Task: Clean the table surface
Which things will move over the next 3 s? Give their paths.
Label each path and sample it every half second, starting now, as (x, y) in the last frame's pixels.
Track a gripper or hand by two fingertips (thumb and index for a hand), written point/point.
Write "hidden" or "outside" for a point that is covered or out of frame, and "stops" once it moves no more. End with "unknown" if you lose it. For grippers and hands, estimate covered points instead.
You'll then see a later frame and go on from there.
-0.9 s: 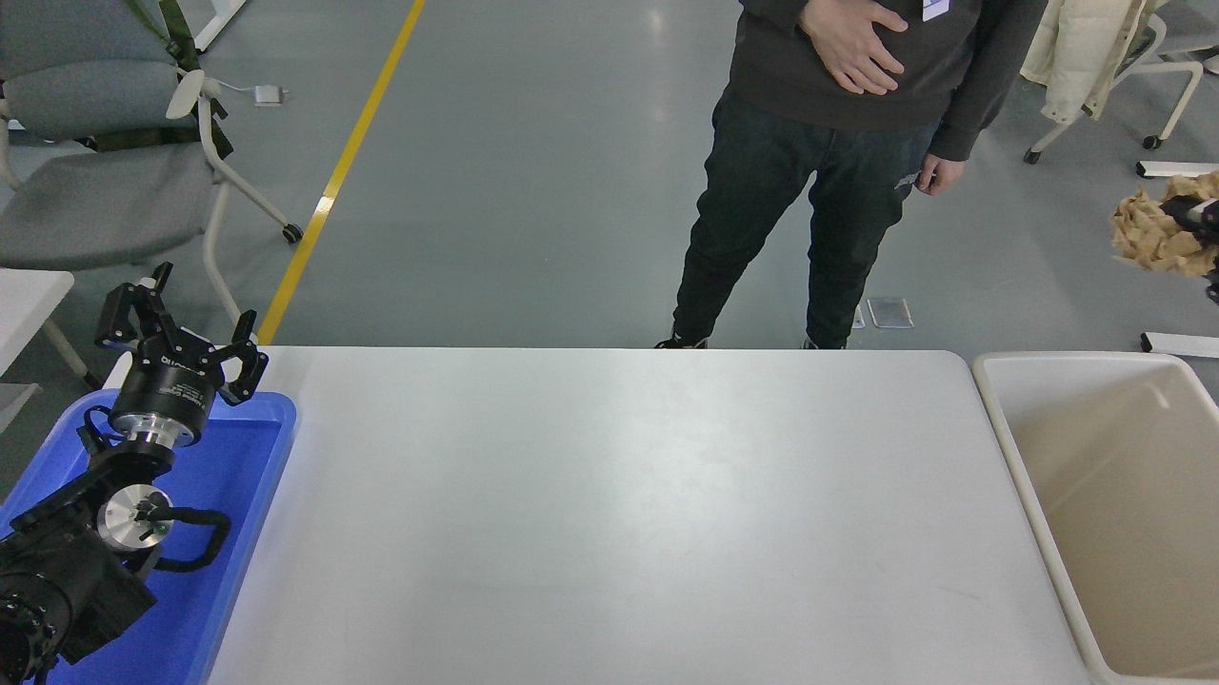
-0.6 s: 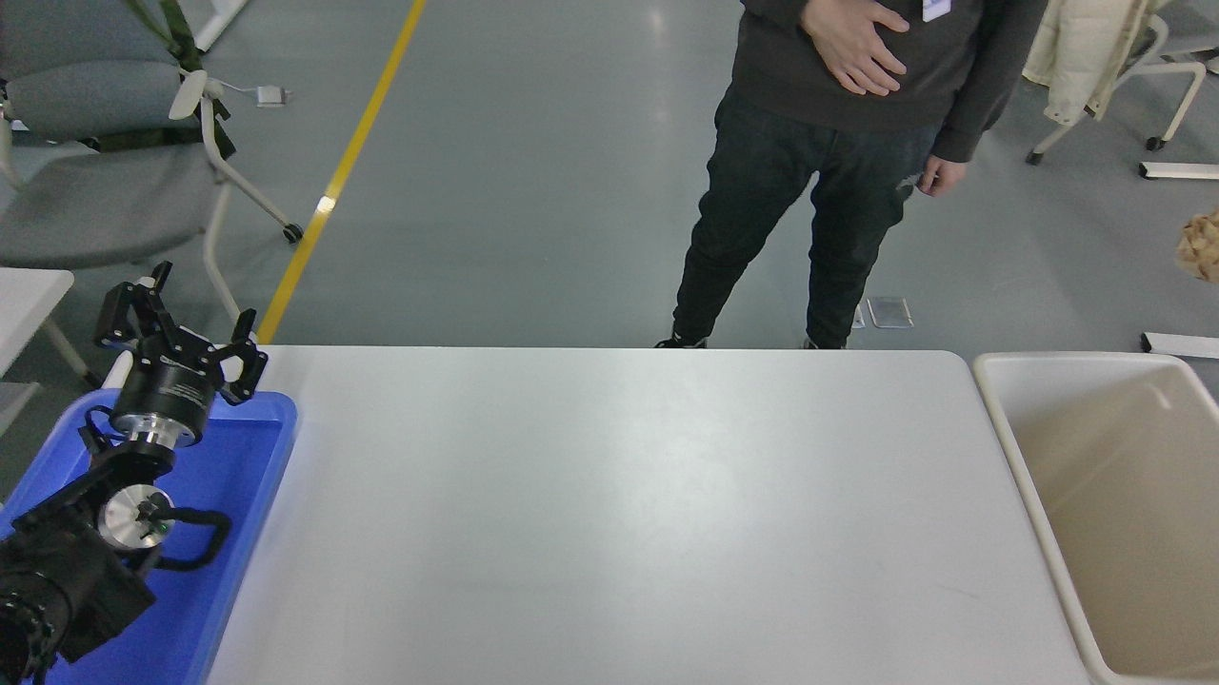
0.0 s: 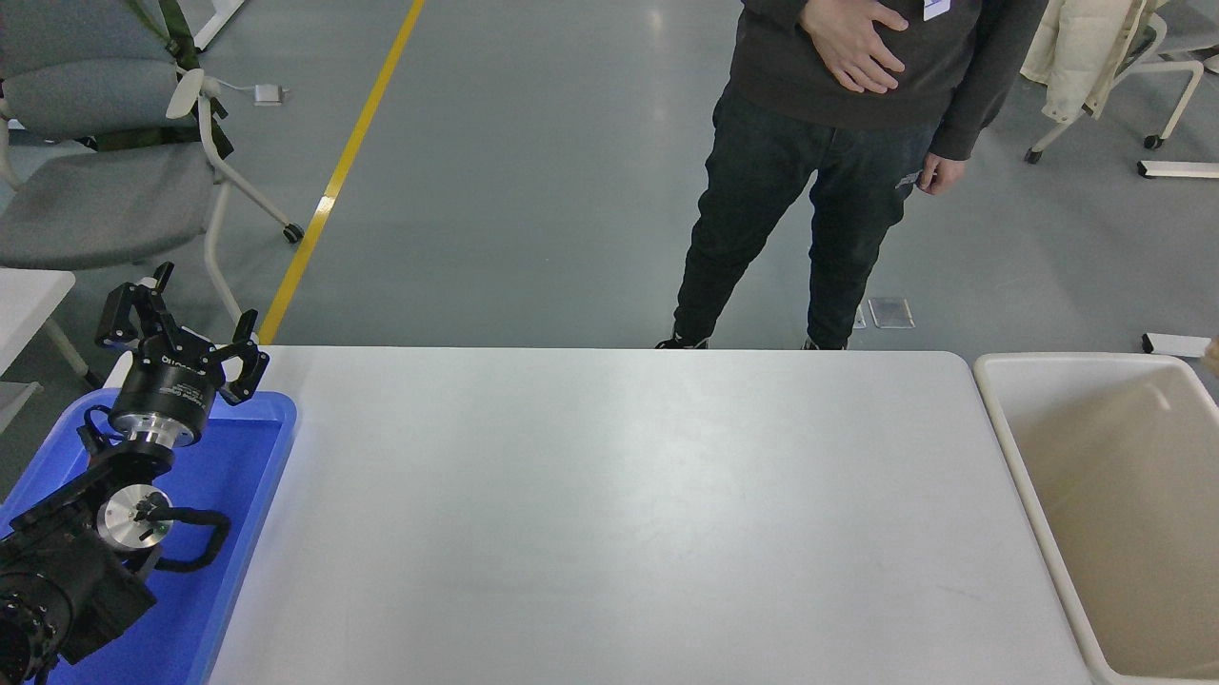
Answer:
crumpled brown paper: (1217, 356) (1183, 414) (1162, 446) (1129, 480) (1063, 527) hidden hidden
left hand: (907, 27)/(903, 70) (907, 27)/(903, 70) (907, 27)/(903, 70) (791, 39)/(786, 61) (743, 48)/(735, 63) outside outside
robot's right gripper: outside (1203, 416)/(1203, 416) (1189, 430)/(1177, 455) (1217, 424)/(1190, 493) outside/(1201, 481) outside/(1153, 363) (1045, 274)/(969, 325)

